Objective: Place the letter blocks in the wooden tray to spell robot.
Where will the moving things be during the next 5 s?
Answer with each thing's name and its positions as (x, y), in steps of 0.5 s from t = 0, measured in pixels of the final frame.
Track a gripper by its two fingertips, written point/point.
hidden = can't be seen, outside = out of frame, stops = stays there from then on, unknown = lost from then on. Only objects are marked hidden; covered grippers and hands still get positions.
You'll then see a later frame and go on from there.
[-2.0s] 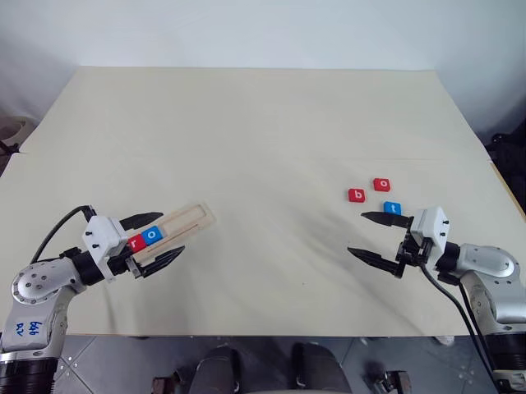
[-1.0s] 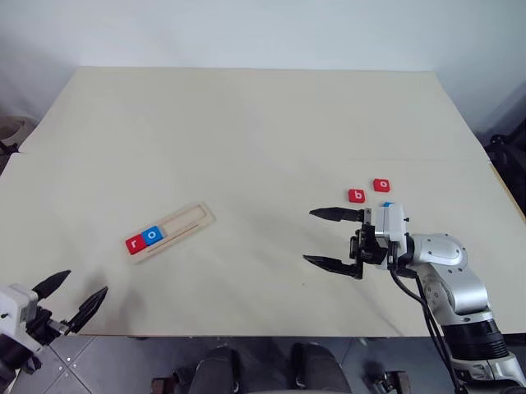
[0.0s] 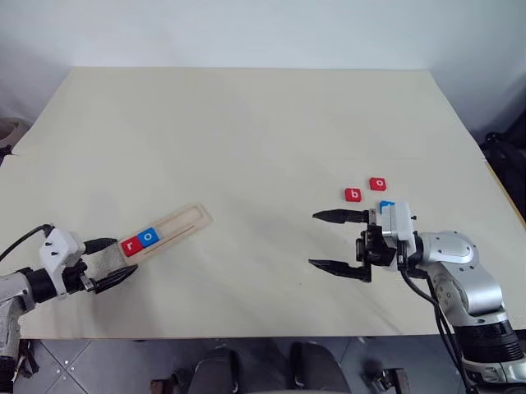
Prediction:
wooden tray: (165, 234) (173, 231) (229, 235) (283, 250) (291, 245) (291, 245) (290, 244) (286, 244) (285, 244) (284, 244) (280, 244)
red letter r block: (131, 246) (140, 242) (195, 238) (249, 245) (257, 237) (257, 237) (256, 237) (254, 238) (252, 238) (251, 238) (247, 238)
blue letter o block: (148, 237) (156, 234) (211, 234) (265, 245) (274, 239) (274, 239) (273, 239) (270, 239) (268, 239) (268, 239) (263, 239)
red letter o block: (377, 184) (382, 186) (388, 188) (385, 186) (386, 187) (386, 187) (385, 186) (381, 185) (379, 184) hidden hidden
blue letter t block: (389, 208) (392, 209) (399, 213) (395, 211) (397, 212) (397, 212) (396, 211) (392, 209) (390, 208) hidden hidden
left gripper: (118, 240)/(138, 265) (130, 235)/(147, 260) (188, 227)/(198, 259) (245, 231)/(247, 263) (254, 225)/(256, 255) (237, 220)/(240, 255) (219, 216)/(226, 254) (219, 216)/(228, 255) (219, 215)/(230, 253) (224, 216)/(235, 255) (222, 215)/(234, 254)
right gripper: (312, 216)/(308, 261) (318, 214)/(312, 258) (344, 222)/(336, 264) (394, 257)/(376, 295) (398, 259)/(376, 296) (446, 261)/(412, 287) (453, 249)/(416, 266) (419, 199)/(383, 204) (411, 193)/(377, 198) (371, 192)/(342, 198) (357, 193)/(343, 197)

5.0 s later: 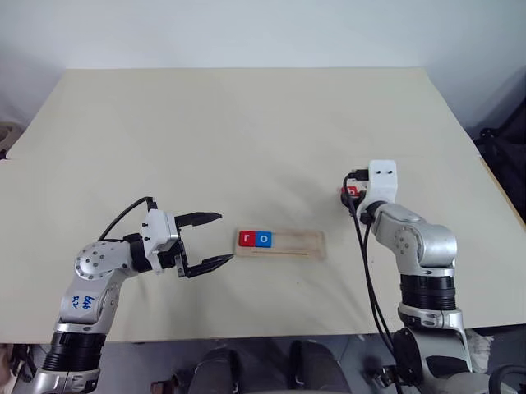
red letter b block: (349, 193) (360, 213) (360, 242) (358, 242) (363, 243) (350, 239) (303, 235) (287, 235) (287, 239) stops
left gripper: (222, 215)/(234, 254) (233, 215)/(243, 255) (237, 213)/(244, 252) (237, 214)/(244, 255) (239, 219)/(244, 262) (239, 221)/(243, 265) (237, 223)/(243, 266) (235, 223)/(242, 267) (235, 221)/(242, 264) stops
right gripper: (357, 193)/(343, 197) (368, 213)/(352, 217) (370, 241)/(343, 242) (375, 230)/(363, 260) (365, 232)/(362, 256) (345, 229)/(345, 247) (298, 225)/(297, 243) (281, 226)/(280, 243) (288, 220)/(286, 249) (288, 223)/(286, 245) (279, 233)/(278, 240)

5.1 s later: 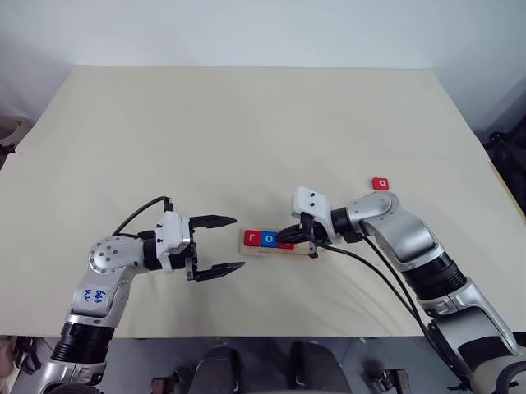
red letter o block: (381, 184) (382, 185) (382, 185) (381, 185) (381, 185) (382, 185) (382, 185) (381, 185) (376, 208) (371, 231) (366, 247)
left gripper: (238, 220)/(245, 263) (238, 220)/(245, 262) (240, 216)/(247, 257) (242, 211)/(248, 252) (242, 213)/(248, 253) (242, 214)/(250, 255) (243, 215)/(252, 255) (243, 213)/(251, 254) (246, 214)/(253, 255) stops
right gripper: (277, 235)/(276, 239) (304, 231)/(303, 235) (385, 237)/(372, 246) (435, 241)/(403, 260) (429, 221)/(395, 239) (419, 194)/(384, 202) (409, 187)/(377, 195) (390, 180)/(362, 184) (383, 202)/(359, 205) (377, 225)/(357, 226) (375, 237)/(355, 241)

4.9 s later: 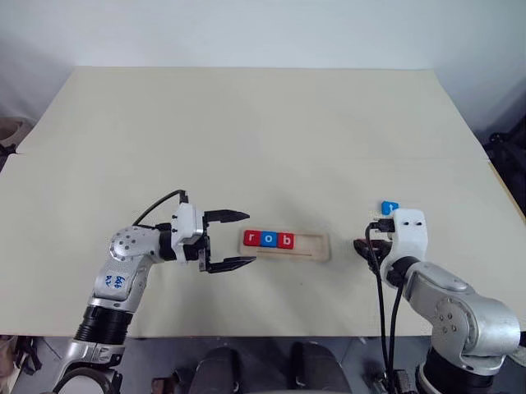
red letter o block: (366, 247) (365, 249) (367, 248) (367, 243) (330, 238) (315, 239) (307, 242) (304, 242) (304, 242) (303, 242) (298, 241)
right gripper: (373, 240)/(354, 241) (383, 222)/(356, 240) (360, 225)/(358, 258) (364, 234)/(364, 252) (328, 229)/(327, 247) (315, 226)/(314, 247) (311, 223)/(310, 251) (312, 233)/(311, 246) (326, 238)/(324, 245) (359, 237)/(355, 249) (434, 253)/(402, 272)

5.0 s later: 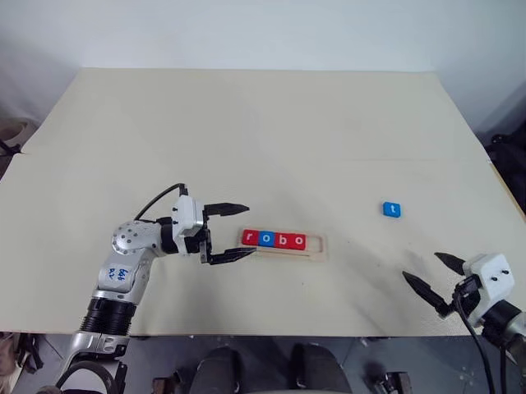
blue letter t block: (391, 209) (394, 210) (395, 207) (370, 227) (359, 239) (356, 242) (353, 242) (337, 239) (320, 239) (316, 242) (316, 245)
left gripper: (250, 209)/(256, 249) (251, 208)/(257, 249) (243, 209)/(251, 249) (244, 211)/(252, 251) (245, 213)/(252, 253) (244, 213)/(252, 253) (246, 215)/(253, 257) stops
right gripper: (434, 253)/(402, 272) (417, 209)/(381, 213) (404, 208)/(388, 211) (379, 228)/(363, 231) (382, 231)/(359, 244) (377, 224)/(363, 252) (355, 227)/(354, 254) (342, 231)/(341, 249) (325, 231)/(325, 248) stops

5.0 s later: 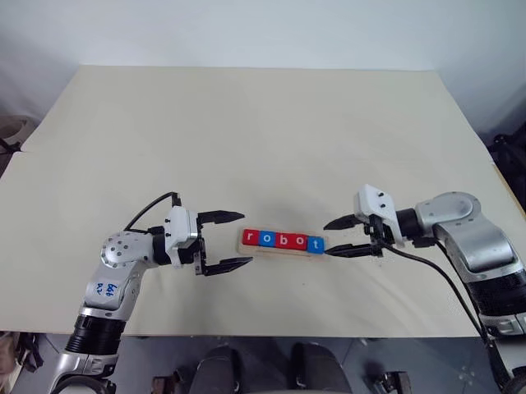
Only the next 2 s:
left gripper: (245, 216)/(253, 258) (245, 215)/(253, 258) (242, 215)/(250, 257) (218, 218)/(227, 259) (202, 215)/(212, 254)
right gripper: (323, 228)/(324, 252) (322, 250)/(321, 254) (316, 245)/(316, 250) (340, 236)/(340, 259) (358, 229)/(351, 270)

